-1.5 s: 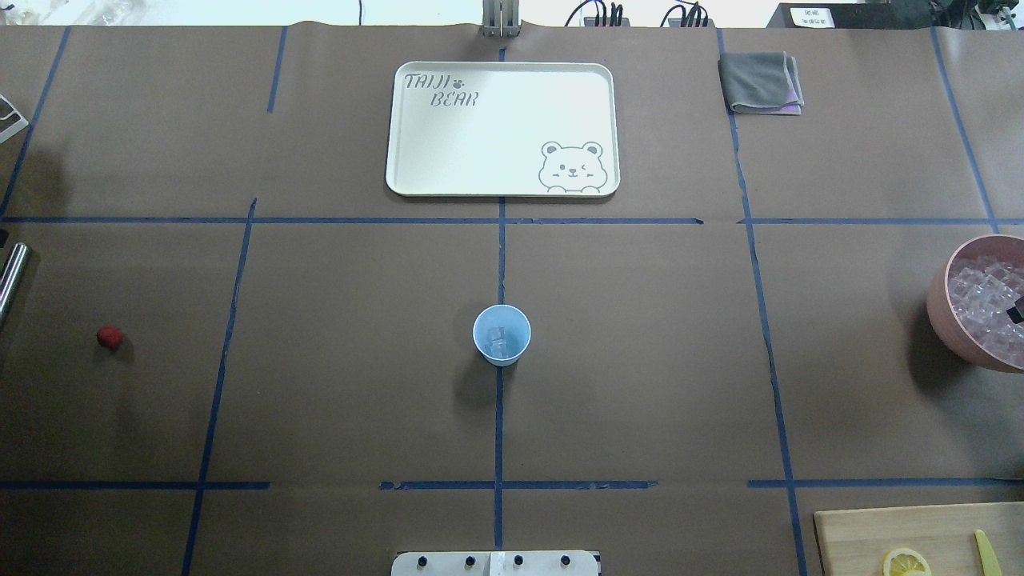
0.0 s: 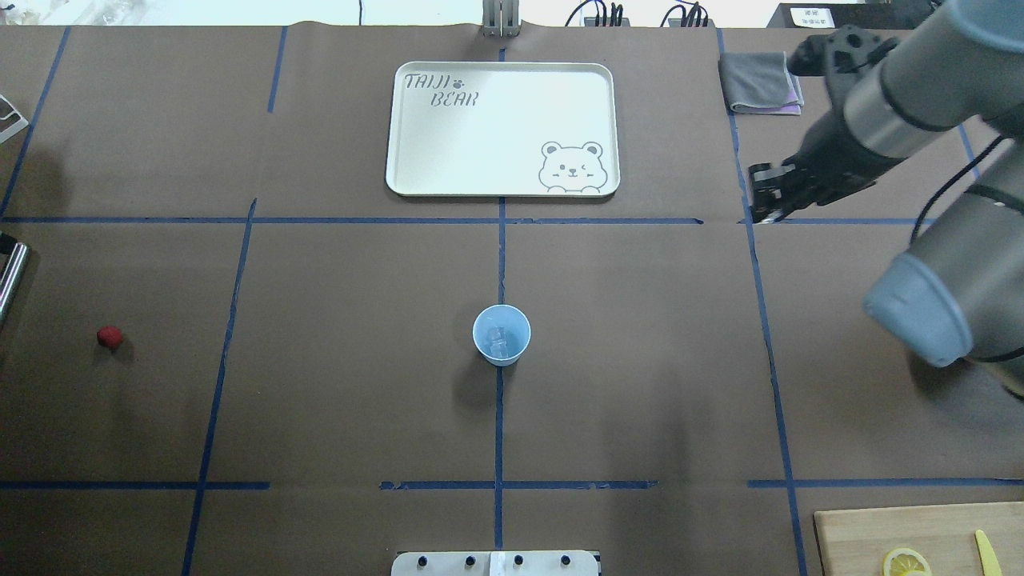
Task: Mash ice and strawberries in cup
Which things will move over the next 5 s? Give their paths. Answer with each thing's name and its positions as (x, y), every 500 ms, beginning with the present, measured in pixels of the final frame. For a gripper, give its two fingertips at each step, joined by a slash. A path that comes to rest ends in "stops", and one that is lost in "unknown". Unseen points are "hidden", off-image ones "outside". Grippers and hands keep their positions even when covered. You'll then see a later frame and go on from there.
clear ice cube: (770, 219) (649, 268) (529, 317) hidden (498, 338) stops
robot's left gripper: outside/(9, 247) outside/(18, 255) outside/(22, 258) outside/(24, 256) outside/(25, 255) outside/(27, 253) outside/(32, 254) outside/(49, 253) (34, 270)/(94, 274) (72, 295)/(129, 296) (72, 315)/(129, 317)
robot's right gripper: (755, 218)/(772, 216) (566, 288)/(583, 288) (500, 320)/(517, 321) (486, 328)/(502, 328) (474, 328)/(515, 329) (465, 326)/(522, 327) (458, 319)/(524, 320) (478, 279)/(550, 284) (584, 238)/(659, 242) (728, 201)/(804, 197) (808, 195)/(884, 187)

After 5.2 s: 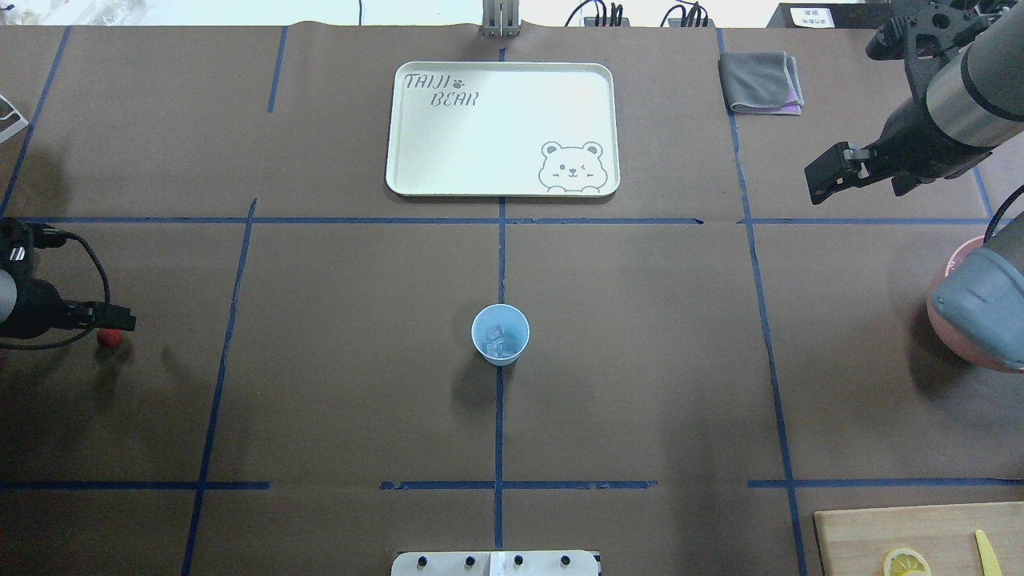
robot's left gripper: (74, 321)/(131, 323) (82, 327)/(135, 330) (89, 329)/(135, 331) (94, 335)/(136, 336) (93, 338)/(129, 340) (94, 339)/(127, 341) (94, 339)/(127, 340) (95, 338)/(126, 340) (98, 338)/(123, 340) (97, 335)/(117, 336) (106, 327)/(127, 328)

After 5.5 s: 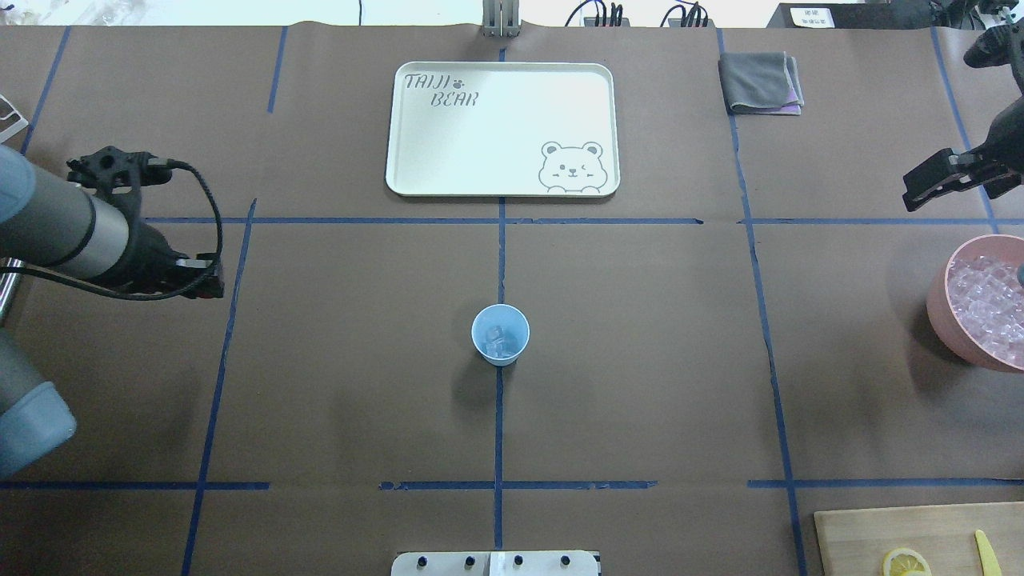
red strawberry: hidden (410, 314) (441, 315) (494, 317) (502, 324) (504, 332) (504, 332) (507, 336) stops
robot's left gripper: (199, 292)/(222, 291) (356, 313)/(379, 309) (450, 317)/(473, 312) (486, 319)/(508, 315) (492, 329)/(514, 325) (493, 339)/(515, 335) (489, 334)/(513, 330) (468, 331)/(527, 320) (419, 299)/(484, 287) (326, 268)/(391, 263) (201, 256)/(266, 259)
robot's right gripper: (908, 204)/(983, 192) (1001, 207)/outside outside outside outside outside outside outside outside outside outside

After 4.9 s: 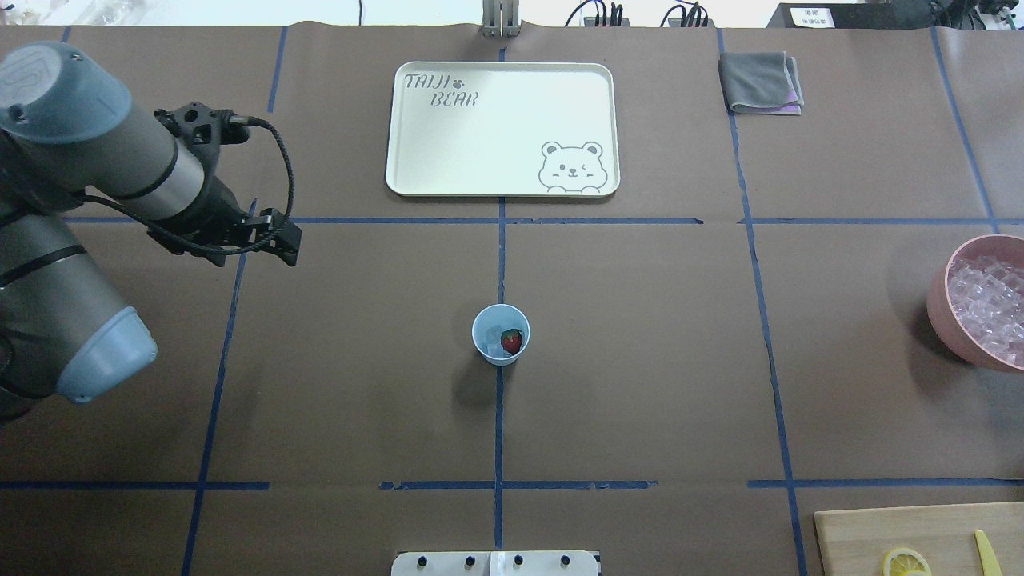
robot's left gripper: (224, 259)/(289, 259) (80, 246)/(145, 257) outside/(57, 262) outside/(31, 261) outside/(22, 271) outside/(27, 269) outside/(33, 265) outside/(31, 268) stops

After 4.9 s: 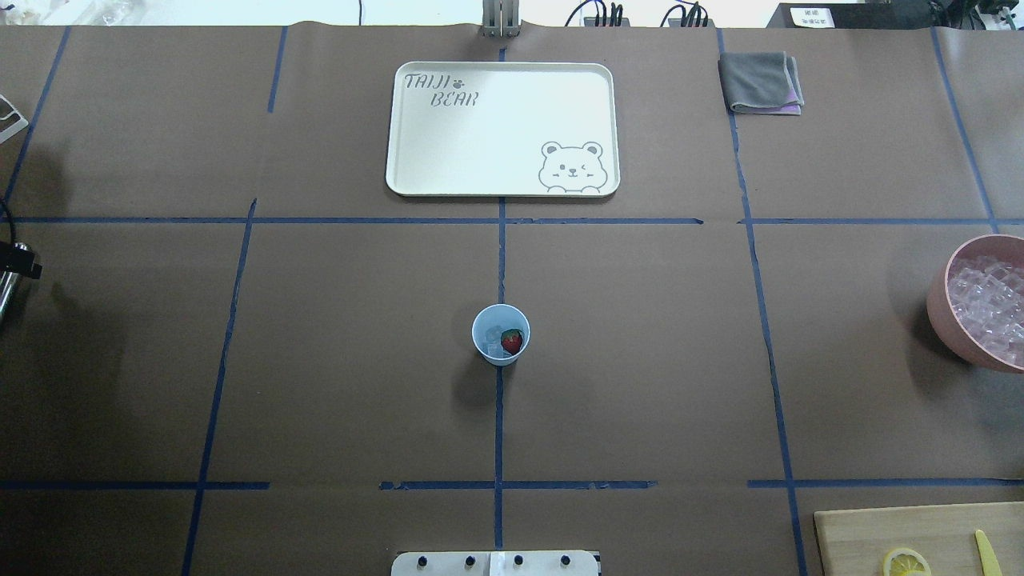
steel muddler with black tip: (5, 294) (5, 294) (7, 294) (9, 293) (8, 267) (3, 193) (41, 118) (126, 89) (243, 100) (332, 155) (421, 210)
robot's left gripper: outside/(36, 273) outside/(36, 275) outside/(31, 276) (8, 276)/(25, 276) (8, 248)/(24, 248) (5, 155)/(21, 159) (49, 53)/(66, 61) (140, 38)/(156, 46) (247, 52)/(261, 59) (362, 124)/(373, 133) (441, 194)/(454, 204)

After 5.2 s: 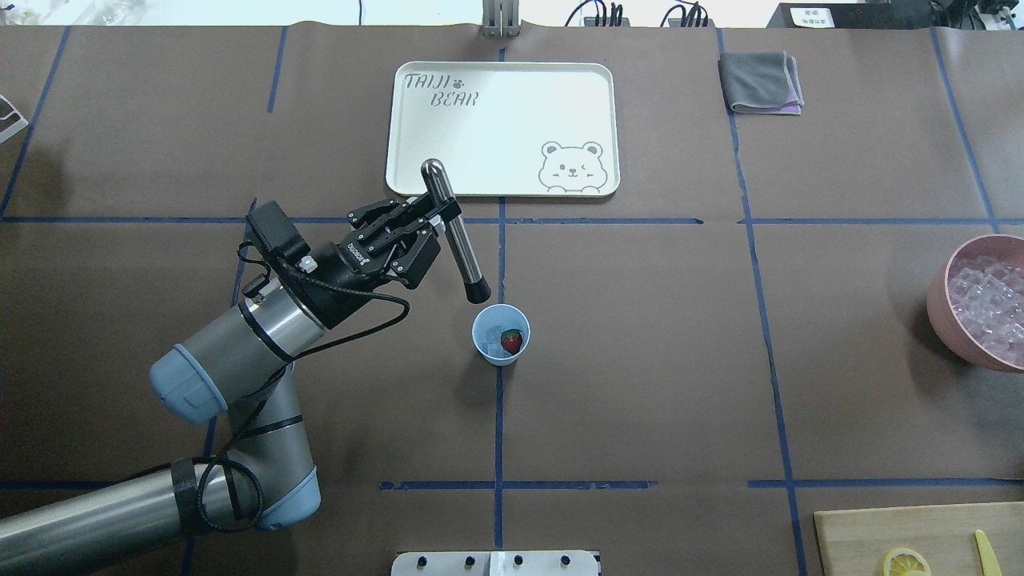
steel muddler with black tip: (456, 232) (467, 249) (478, 265) (487, 278) stops
robot's left gripper: (446, 192)/(459, 203) (458, 204)/(471, 215) (474, 224)/(487, 237) (482, 243)/(496, 256) (491, 247)/(504, 260) (497, 242)/(511, 255) (493, 239)/(507, 251) (490, 241)/(504, 253) stops

